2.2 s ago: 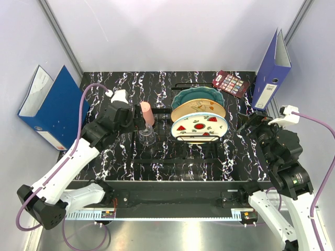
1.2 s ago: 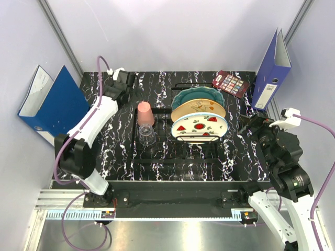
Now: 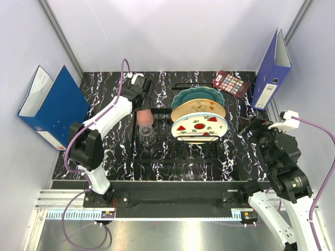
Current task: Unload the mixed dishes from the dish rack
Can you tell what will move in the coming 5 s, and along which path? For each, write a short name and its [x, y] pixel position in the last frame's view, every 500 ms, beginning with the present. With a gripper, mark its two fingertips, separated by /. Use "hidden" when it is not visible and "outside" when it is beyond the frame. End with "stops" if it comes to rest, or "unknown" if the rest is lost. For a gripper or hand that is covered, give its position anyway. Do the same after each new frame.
pink cup: [145, 114] [138, 95] [145, 90] [162, 103] [181, 110] [191, 104] [204, 107] hidden [276, 112] [271, 123] [269, 123]
robot's left gripper: [137, 108]/[148, 106] [127, 94]/[140, 91] [130, 82]/[139, 82] [144, 94]/[145, 98] [165, 97]/[165, 102] [176, 91]/[177, 95] [191, 95]/[193, 99] [147, 85]/[156, 92] [120, 115]/[135, 114] [113, 121]/[128, 120] [117, 123]/[134, 122]
robot's right gripper: [240, 117]/[259, 123] [245, 117]/[264, 124] [243, 121]/[259, 123] [235, 128]/[237, 118] [223, 109]/[221, 101] [217, 109]/[215, 101] [211, 105]/[211, 104] [248, 88]/[248, 88] [265, 112]/[265, 112] [271, 117]/[271, 117] [268, 116]/[268, 116]

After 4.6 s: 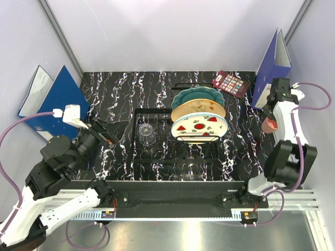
clear glass: [147, 134] [147, 134] [147, 134] [147, 134] [147, 134] [147, 134] [146, 133] [142, 124] [141, 110] [152, 101] [161, 95]
robot's left gripper: [113, 121]/[129, 120] [117, 123]/[134, 122] [124, 124]/[142, 123] [124, 124]/[141, 123] [131, 126]/[151, 124] [135, 129]/[154, 127] [140, 129]/[152, 127] [132, 122]/[145, 119] [124, 100]/[135, 101] [142, 94]/[151, 98] [153, 84]/[159, 89]
robot's right gripper: [270, 117]/[270, 117] [268, 116]/[268, 116] [263, 113]/[268, 120] [274, 76]/[282, 92] [221, 90]/[232, 98] [220, 106]/[230, 105] [219, 113]/[228, 111] [219, 112]/[229, 111] [210, 102]/[217, 100] [180, 101]/[189, 94] [166, 106]/[175, 99]

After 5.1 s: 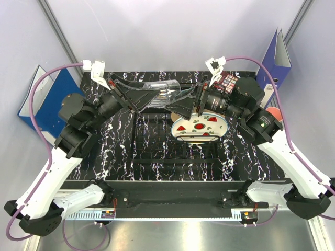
clear glass: [162, 94] [174, 91] [215, 73] [283, 70] [271, 111] [263, 136] [266, 143] [270, 148] [274, 138] [271, 141] [271, 142]
robot's left gripper: [153, 84]/[159, 89] [156, 86]/[162, 89] [123, 87]/[134, 92] [115, 102]/[129, 105] [117, 112]/[131, 116] [123, 117]/[137, 120] [130, 119]/[144, 120] [135, 121]/[149, 122] [135, 123]/[149, 124] stops
robot's right gripper: [166, 105]/[174, 98] [168, 105]/[168, 105] [203, 86]/[203, 86] [279, 75]/[279, 75] [263, 109]/[263, 109] [256, 134]/[256, 134] [259, 140]/[259, 140] [266, 144]/[266, 144] [271, 135]/[271, 135] [267, 137]/[267, 137] [268, 132]/[271, 138]

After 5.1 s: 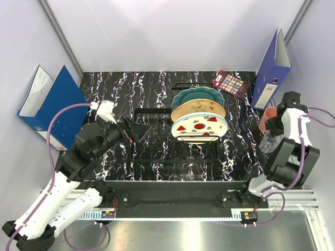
robot's left gripper: [136, 125]/[150, 126] [134, 124]/[149, 125] [131, 115]/[148, 118] [134, 114]/[150, 117] [137, 114]/[153, 121] [151, 114]/[163, 125] [164, 123]/[174, 138] [171, 124]/[180, 137] [165, 119]/[175, 134] [162, 118]/[173, 134] [162, 119]/[173, 134]
robot's right gripper: [268, 130]/[271, 137] [266, 109]/[272, 119] [246, 94]/[259, 103] [231, 121]/[244, 118] [228, 134]/[237, 131] [227, 127]/[235, 125] [233, 120]/[241, 117] [233, 120]/[241, 117] [226, 126]/[233, 123] [221, 126]/[229, 121] [217, 123]/[225, 118]

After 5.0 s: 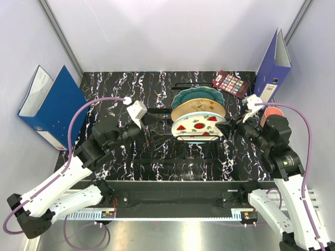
white watermelon-pattern plate: [199, 127] [198, 116] [198, 116] [201, 107] [201, 89] [190, 83] [182, 88] [176, 91] [172, 95] [150, 86] [125, 73]
robot's left gripper: [162, 119]/[173, 134] [161, 119]/[172, 135] [162, 119]/[172, 134] [162, 119]/[172, 134] [149, 112]/[163, 124] [123, 85]/[138, 91] [143, 89]/[157, 94] [156, 89]/[161, 90] [155, 88]/[156, 88] [135, 86]/[136, 86] [105, 68]/[106, 67]
robot's right gripper: [217, 123]/[225, 118] [219, 120]/[219, 120] [220, 120]/[220, 120] [225, 112]/[225, 112] [224, 102]/[224, 102] [209, 94]/[209, 94] [203, 102]/[203, 102] [197, 105]/[197, 105] [196, 103]/[198, 104] [199, 98]/[205, 99] [215, 112]/[223, 106]

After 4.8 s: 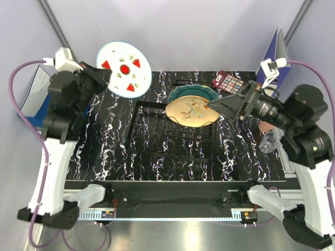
white watermelon-pattern plate: [124, 70] [127, 79] [123, 77] [123, 82] [123, 85] [123, 89] [123, 93] stops
robot's left gripper: [109, 70]/[110, 70] [116, 77]/[117, 77] [110, 68]/[111, 67] [113, 85]/[114, 85] [112, 87]/[112, 86] [112, 99]/[115, 94] [112, 107]/[118, 97] [110, 114]/[117, 103] [121, 106]/[132, 97] [125, 115]/[136, 109] [126, 121]/[137, 115]
robot's right gripper: [208, 103]/[215, 100] [213, 116]/[224, 111] [211, 117]/[224, 113] [213, 116]/[227, 112] [213, 117]/[227, 113] [212, 117]/[226, 114] [211, 118]/[225, 116] [215, 116]/[230, 114] [214, 115]/[232, 108] [209, 111]/[221, 103] [203, 109]/[210, 104]

